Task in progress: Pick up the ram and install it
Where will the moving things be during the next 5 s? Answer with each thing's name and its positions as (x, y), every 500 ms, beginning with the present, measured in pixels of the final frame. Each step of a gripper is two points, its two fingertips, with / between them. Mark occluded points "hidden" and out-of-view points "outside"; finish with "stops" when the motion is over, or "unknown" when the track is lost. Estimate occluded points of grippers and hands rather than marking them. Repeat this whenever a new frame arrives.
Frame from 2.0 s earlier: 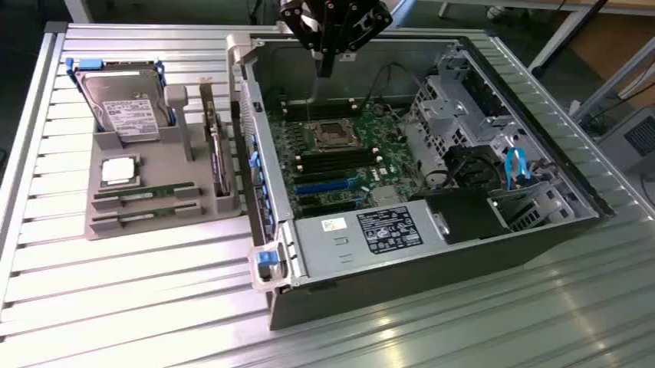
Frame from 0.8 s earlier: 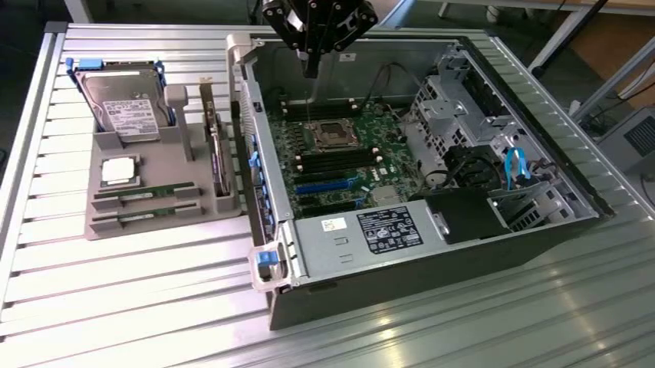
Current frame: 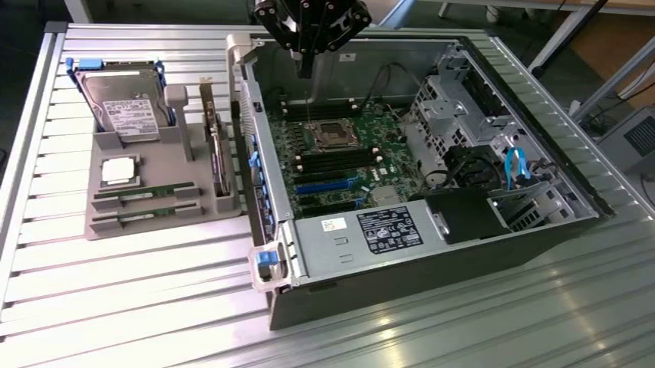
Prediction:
black robot gripper: (301, 78)/(307, 78) (298, 78)/(304, 78) (294, 78)/(301, 78) (291, 79)/(297, 79) (286, 79)/(293, 79) (282, 79)/(289, 79) (278, 79)/(284, 79) (269, 79)/(275, 79) (259, 80)/(265, 80) (250, 81)/(256, 81) (242, 81)/(248, 81)

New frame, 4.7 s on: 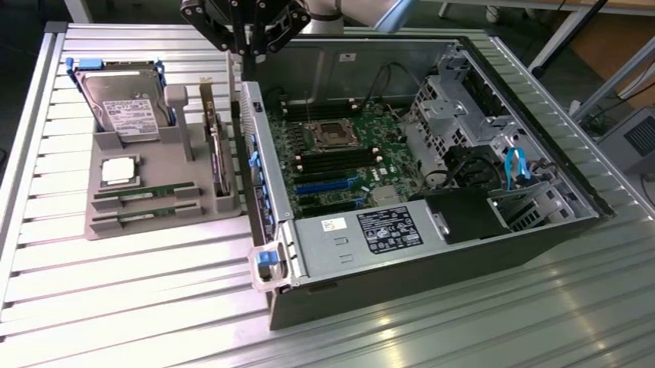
black robot gripper: (247, 81)/(253, 81) (239, 81)/(245, 81) (232, 81)/(238, 81) (225, 82)/(232, 82) (216, 83)/(223, 83) (207, 83)/(213, 83) (198, 83)/(204, 83) (189, 85)/(195, 85) (189, 93)/(195, 93) (190, 98)/(196, 98) (190, 101)/(196, 101)

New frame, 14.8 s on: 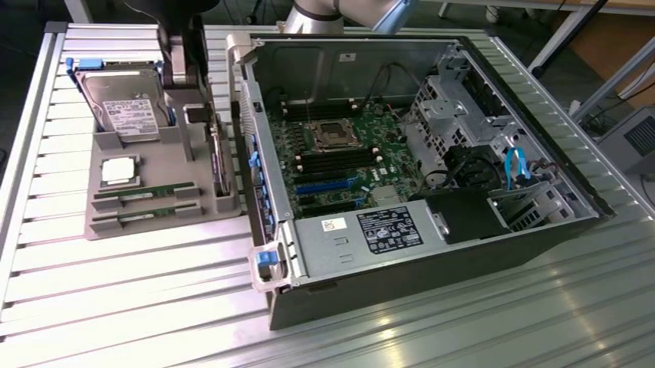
black robot gripper: (199, 122)/(200, 118) (200, 122)/(201, 118) (202, 123)/(203, 119) (203, 124)/(204, 119) (191, 125)/(192, 121) (175, 127)/(176, 123) (159, 128)/(159, 124) (143, 130)/(143, 126) (139, 130)/(139, 125) (136, 129)/(136, 125) (132, 129)/(132, 125)

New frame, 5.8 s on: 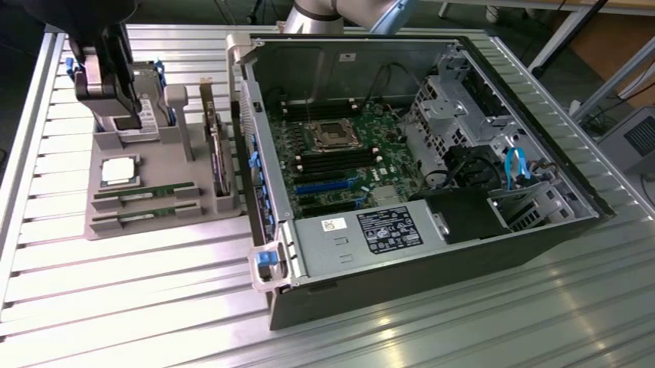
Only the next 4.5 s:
black robot gripper: (129, 129)/(129, 125) (128, 132)/(128, 128) (128, 136)/(128, 132) (129, 142)/(129, 138) (129, 145)/(129, 141) (130, 148)/(130, 144) (130, 151)/(130, 147) (130, 155)/(130, 151) stops

